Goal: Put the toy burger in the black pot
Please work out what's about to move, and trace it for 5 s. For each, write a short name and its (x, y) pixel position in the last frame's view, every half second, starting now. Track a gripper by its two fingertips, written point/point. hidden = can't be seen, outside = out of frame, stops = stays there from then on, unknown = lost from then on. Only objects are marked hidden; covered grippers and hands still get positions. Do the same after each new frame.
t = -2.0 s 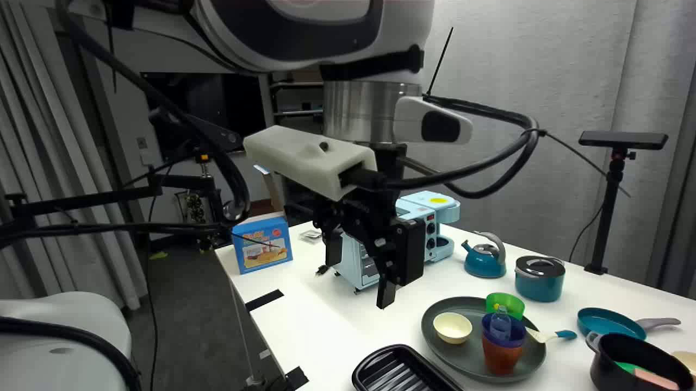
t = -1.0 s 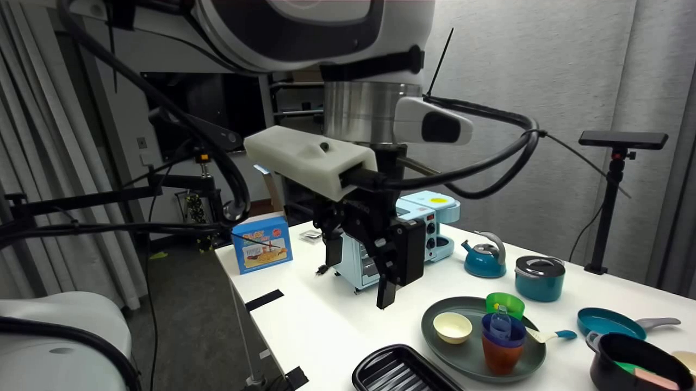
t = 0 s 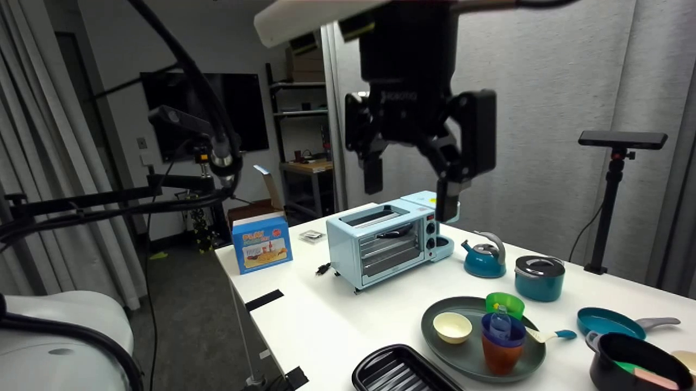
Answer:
gripper: (439, 223)/(374, 197) (500, 176)/(422, 160) (501, 175)/(423, 160) (530, 206)/(447, 186) (571, 279)/(482, 243) (593, 338)/(503, 285) (647, 388)/(545, 319) outside/(566, 338) outside/(565, 370) outside outside

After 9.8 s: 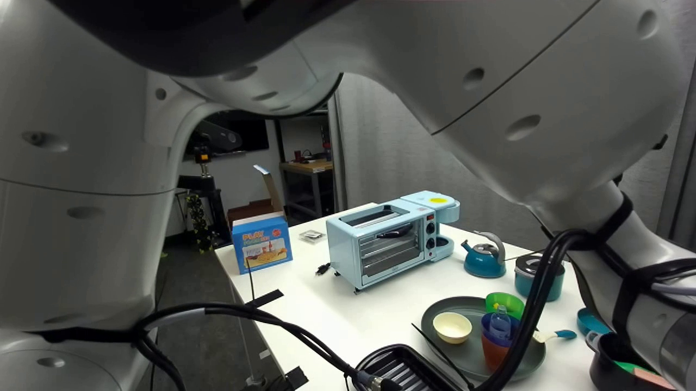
toy burger: hidden hidden hidden hidden (594, 390) (606, 366) (618, 342) (634, 346) (650, 353) (656, 356) (650, 354)
gripper: outside outside outside outside outside/(567, 383) (616, 372)/(569, 349) (633, 351)/(584, 332) (648, 338)/(599, 321) (670, 359)/(617, 340) (680, 366)/(626, 347) (669, 360)/(617, 342)

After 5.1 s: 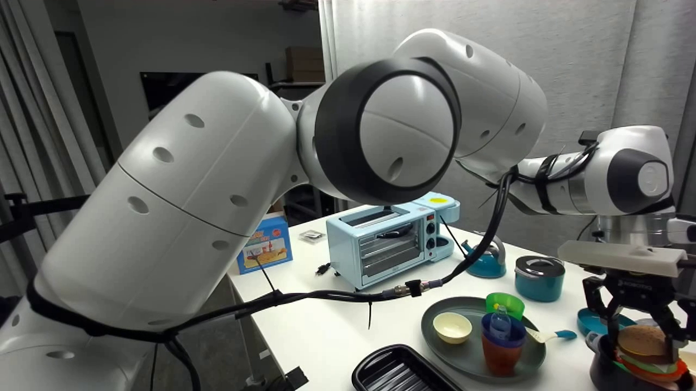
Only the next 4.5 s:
toy burger: (649, 354) (642, 355) (634, 355) stops
gripper: (669, 361)/(617, 343) (668, 358)/(616, 341) (667, 356)/(609, 337) (672, 359)/(603, 337) (676, 353)/(606, 333) (654, 339)/(589, 325) (650, 331)/(587, 320) (614, 320)/(555, 311) (581, 338)/(524, 326) (577, 340)/(520, 329)

